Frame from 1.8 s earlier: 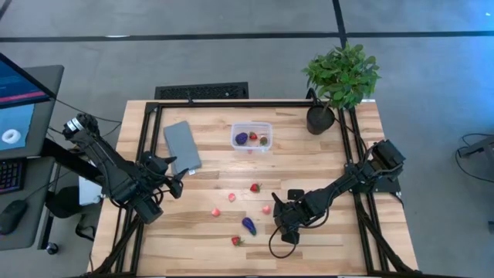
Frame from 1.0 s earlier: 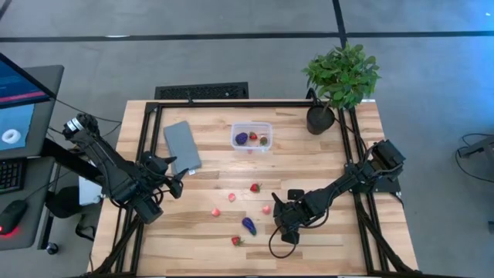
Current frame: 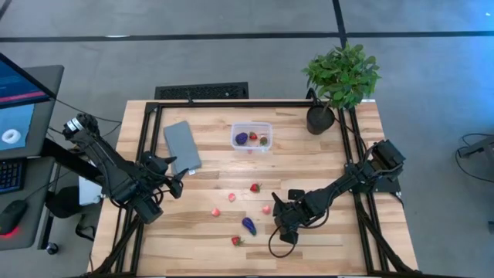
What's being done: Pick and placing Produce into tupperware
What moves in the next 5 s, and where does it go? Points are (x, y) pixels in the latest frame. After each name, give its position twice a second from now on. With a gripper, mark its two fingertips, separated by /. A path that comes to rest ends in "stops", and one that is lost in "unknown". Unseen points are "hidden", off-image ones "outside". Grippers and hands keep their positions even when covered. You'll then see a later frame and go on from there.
red strawberry: hidden hidden hidden hidden (270, 207) (259, 193) (250, 170) (249, 141) (254, 129) (252, 141) (252, 142)
robot's right gripper: (284, 224)/(285, 216) (281, 224)/(283, 216) (279, 225)/(281, 218) (273, 221)/(276, 213) (267, 209)/(270, 202) (255, 195)/(258, 188) (246, 172)/(250, 165) (245, 143)/(249, 137) (252, 128)/(256, 123) (250, 138)/(254, 133) (250, 136)/(255, 130)

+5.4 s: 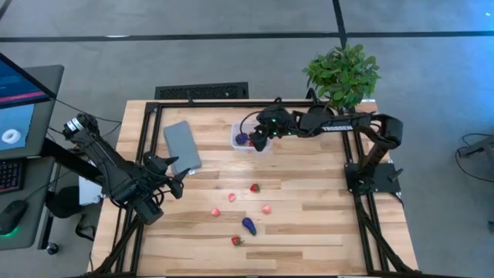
robot's left gripper: (179, 157)/(189, 168) (179, 157)/(189, 168) (179, 157)/(189, 168) (179, 157)/(189, 168) (179, 157)/(189, 168) (179, 157)/(189, 168) (186, 164)/(194, 177) (201, 190)/(202, 205) (208, 195)/(205, 211) (213, 201)/(210, 216) (217, 202)/(215, 216)
robot's right gripper: (249, 136)/(255, 129) (259, 156)/(262, 146) (260, 183)/(262, 172) (260, 190)/(261, 178) (260, 188)/(262, 176) (257, 191)/(259, 179) (257, 191)/(258, 179) (251, 187)/(254, 176) (254, 184)/(258, 172) (263, 183)/(268, 171) (287, 176)/(294, 167)

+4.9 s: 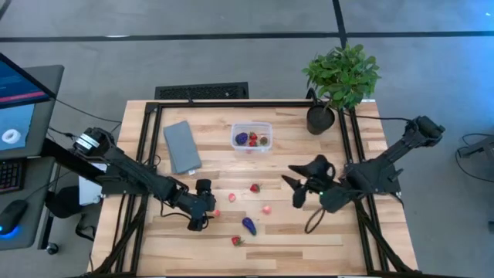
small pink fruit: (216, 212) (216, 212) (216, 212) (216, 212) (217, 212) (222, 197) (228, 177) (235, 163) (241, 153) (248, 142) (250, 139)
robot's left gripper: (216, 202)/(214, 216) (217, 203)/(215, 217) (217, 204)/(215, 219) (219, 206)/(217, 218) (217, 208)/(217, 215) (220, 205)/(220, 210) (229, 183)/(229, 188) (233, 145)/(235, 149) (246, 133)/(247, 137) (253, 131)/(255, 135) (251, 130)/(254, 137)
robot's right gripper: (282, 176)/(289, 166) (293, 179)/(300, 171) (292, 176)/(299, 168) (293, 177)/(299, 169) (293, 177)/(299, 170) (293, 177)/(299, 170) (293, 177)/(299, 170) (293, 177)/(299, 169) (292, 176)/(299, 168) (294, 180)/(300, 172) (294, 180)/(300, 172)

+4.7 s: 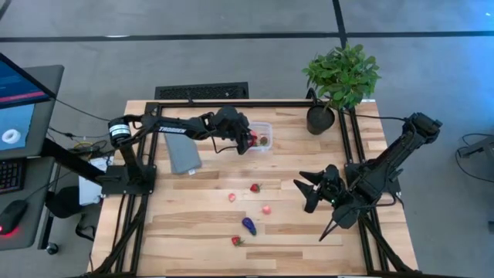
robot's left gripper: (252, 131)/(254, 136) (252, 130)/(255, 137) (244, 149)/(244, 157) (235, 175)/(235, 184) (232, 187)/(231, 196) (233, 191)/(231, 200) stops

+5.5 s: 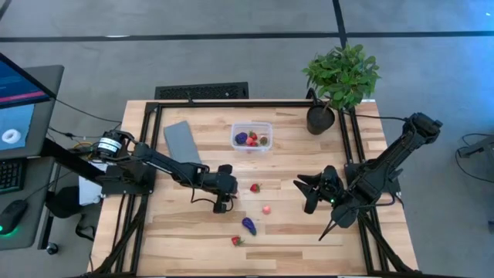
small pink fruit: (235, 195) (244, 170) (245, 137) (250, 136) (249, 138) hidden (249, 137) stops
robot's left gripper: (238, 191)/(237, 196) (246, 166)/(247, 172) (244, 133)/(246, 138) (249, 133)/(251, 138) (249, 131)/(252, 138) (250, 131)/(253, 140) (229, 144)/(231, 153) (208, 156)/(212, 164) (203, 160)/(208, 168) stops
robot's right gripper: (294, 181)/(298, 176) (294, 182)/(298, 176) (294, 181)/(298, 175) (292, 178)/(297, 173) (292, 179)/(297, 174) (290, 189)/(294, 183) (283, 187)/(288, 175) (275, 189)/(276, 176) (265, 192)/(264, 181) (258, 193)/(258, 181) (256, 192)/(255, 181)

